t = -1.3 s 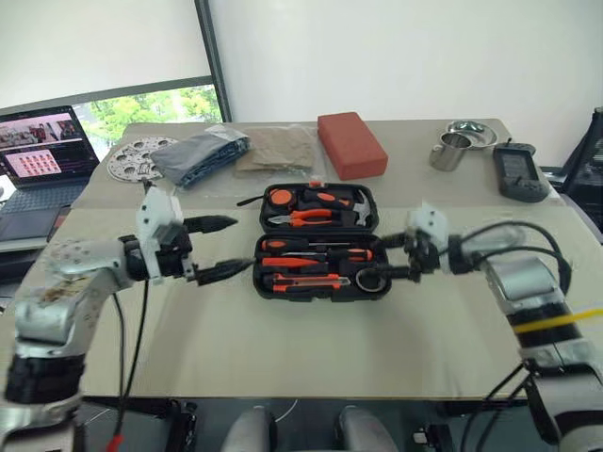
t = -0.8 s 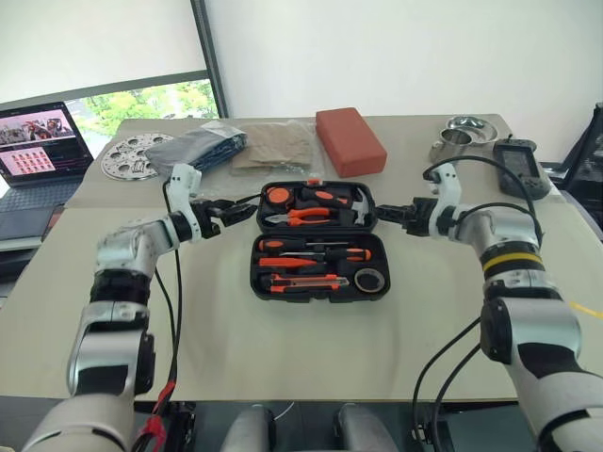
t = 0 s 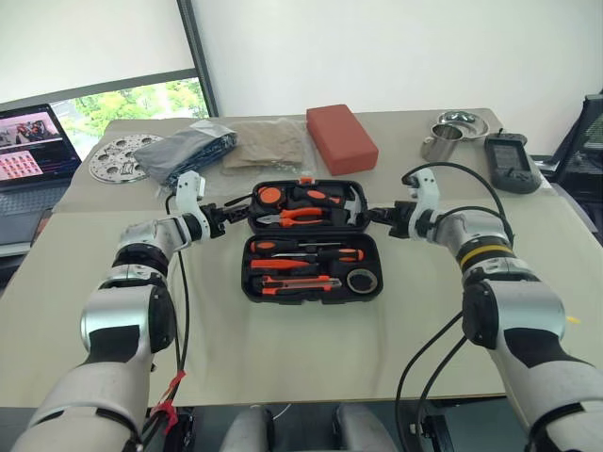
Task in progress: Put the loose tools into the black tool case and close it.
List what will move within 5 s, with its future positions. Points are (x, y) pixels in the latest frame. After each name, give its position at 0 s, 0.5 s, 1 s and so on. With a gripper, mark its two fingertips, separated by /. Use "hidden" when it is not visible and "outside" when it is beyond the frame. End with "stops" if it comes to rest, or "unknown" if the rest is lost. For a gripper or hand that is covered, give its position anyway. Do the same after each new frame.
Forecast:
black tool case: (312, 243) (300, 251) (299, 250) (304, 237) (309, 236) (316, 249) (322, 265) (320, 262) (309, 254) (307, 245) (307, 245)
left gripper: (256, 213)/(261, 210) (251, 218)/(261, 214) (247, 219)/(253, 216) (242, 212)/(242, 209) (241, 210)/(241, 217) (236, 230)/(238, 252) (222, 225)/(236, 264) (235, 191)/(262, 232) (292, 222)/(305, 259) (297, 218)/(312, 251) (301, 217)/(320, 248)
right gripper: (365, 216)/(361, 214) (356, 223)/(352, 221) (356, 223)/(352, 221) (359, 209)/(357, 209) (368, 210)/(367, 213) (394, 227)/(390, 242) (415, 251)/(408, 285) (392, 265)/(386, 300) (355, 274)/(349, 305) (372, 234)/(351, 257) (356, 258)/(333, 279)

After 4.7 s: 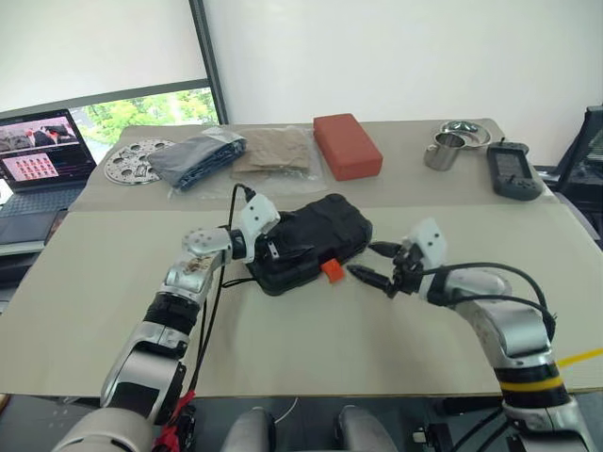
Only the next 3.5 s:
right gripper: (367, 245)/(346, 266) (348, 267)/(324, 287) (340, 265)/(323, 278) (333, 263)/(319, 272) (335, 257)/(318, 270) (337, 255)/(322, 269) (332, 262)/(320, 272) (330, 260)/(319, 268)

